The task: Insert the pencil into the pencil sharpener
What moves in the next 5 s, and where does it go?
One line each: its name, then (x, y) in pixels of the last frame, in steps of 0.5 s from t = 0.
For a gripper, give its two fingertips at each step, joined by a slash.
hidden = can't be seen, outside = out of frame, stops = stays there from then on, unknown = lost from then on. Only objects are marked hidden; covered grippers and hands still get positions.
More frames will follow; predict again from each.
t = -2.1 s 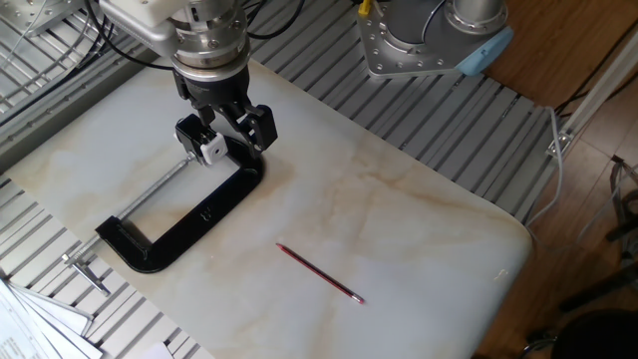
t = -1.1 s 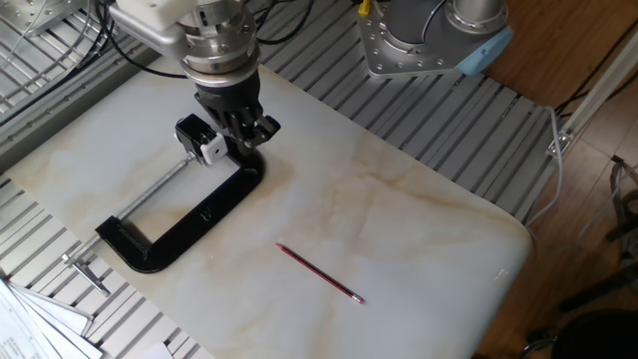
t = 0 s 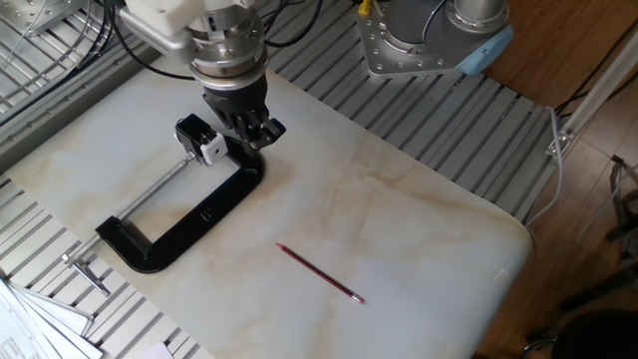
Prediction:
gripper: (253, 152)/(252, 151) (260, 153)/(254, 149) (279, 180)/(262, 172) (286, 185)/(271, 181) (289, 190)/(281, 188) (280, 190)/(272, 189) (292, 202)/(267, 202) (301, 218)/(274, 219) (316, 216)/(271, 222) (315, 221)/(274, 229) (292, 226)/(290, 226)

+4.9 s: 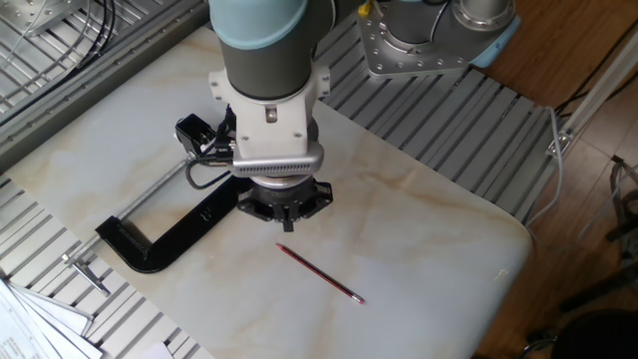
gripper: (294, 226)/(288, 227) (286, 237)/(285, 237) (297, 234)/(290, 235) (323, 224)/(269, 234) (333, 226)/(276, 238) (304, 229)/(289, 233) (296, 229)/(295, 229) (329, 220)/(273, 228) (311, 222)/(309, 222) (328, 222)/(294, 224) (319, 228)/(317, 228)

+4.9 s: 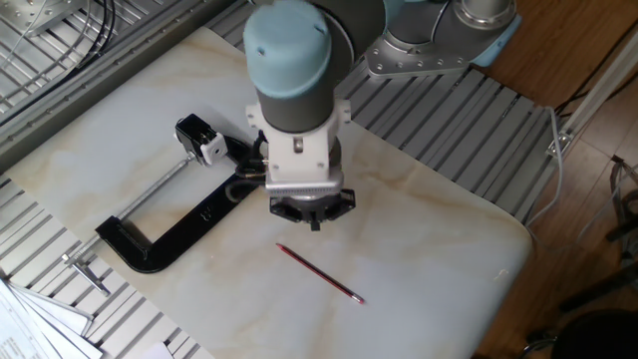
gripper: (320, 226)/(317, 226) (318, 235)/(316, 235) (311, 224)/(302, 224) (321, 219)/(293, 217) (300, 214)/(298, 214) (296, 205)/(295, 205) (319, 221)/(317, 221) (325, 235)/(324, 235) (330, 238)/(329, 238) (354, 240)/(311, 234) (360, 238)/(305, 233)

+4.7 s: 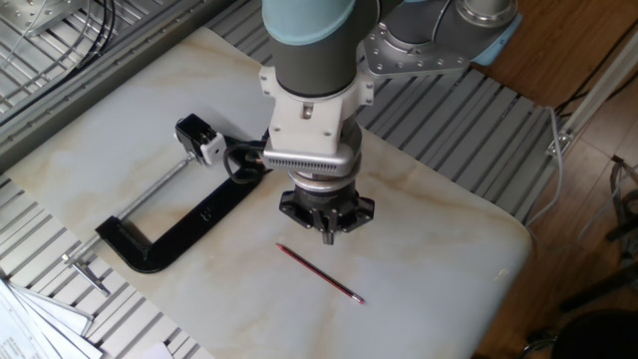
gripper: (361, 237)/(302, 231) (358, 240)/(305, 235) (357, 252)/(307, 245) (357, 265)/(307, 254) (357, 270)/(307, 258) (349, 272)/(299, 260) (345, 272)/(295, 260) (345, 269)/(296, 257) stops

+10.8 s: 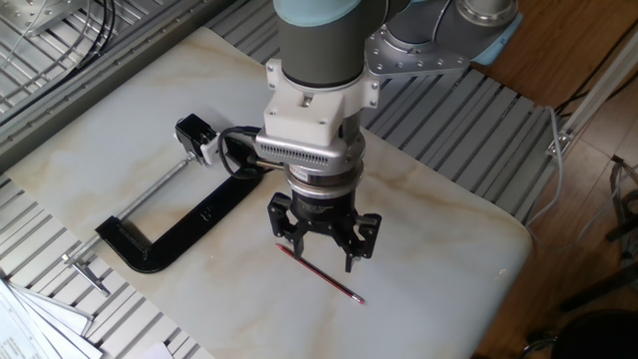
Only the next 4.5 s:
gripper: (350, 266)/(303, 254) (345, 264)/(299, 251) (346, 267)/(301, 253) (335, 256)/(323, 252) (329, 237)/(329, 237) (330, 224)/(302, 208) (332, 223)/(305, 209) (331, 231)/(308, 223) (335, 229)/(311, 223) (337, 245)/(312, 239)

